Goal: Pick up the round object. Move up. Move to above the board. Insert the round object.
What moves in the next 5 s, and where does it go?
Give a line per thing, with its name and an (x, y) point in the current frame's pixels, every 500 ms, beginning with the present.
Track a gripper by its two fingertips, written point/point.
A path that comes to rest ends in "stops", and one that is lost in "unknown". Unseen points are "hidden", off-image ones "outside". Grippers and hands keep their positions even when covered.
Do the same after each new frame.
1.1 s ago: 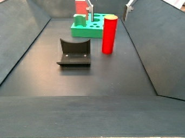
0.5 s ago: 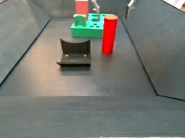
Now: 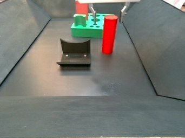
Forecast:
red cylinder: (109, 35) (109, 35) (110, 34) (110, 34) (111, 34) (112, 23) (114, 16) (115, 7) (113, 0) (107, 0) hidden
gripper: (96, 23)/(118, 22) (99, 27)/(121, 26) (105, 27)/(115, 26) (106, 27)/(115, 27) (106, 26)/(116, 26) (108, 14)/(118, 14) (110, 2)/(122, 3) outside outside outside outside

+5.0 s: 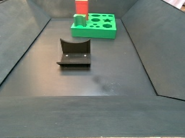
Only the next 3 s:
red cylinder: hidden (100, 0) (99, 2) (97, 4) (97, 7) (97, 9) (98, 12)
gripper: outside outside outside outside outside (93, 1)/(100, 0) (94, 7)/(101, 6)

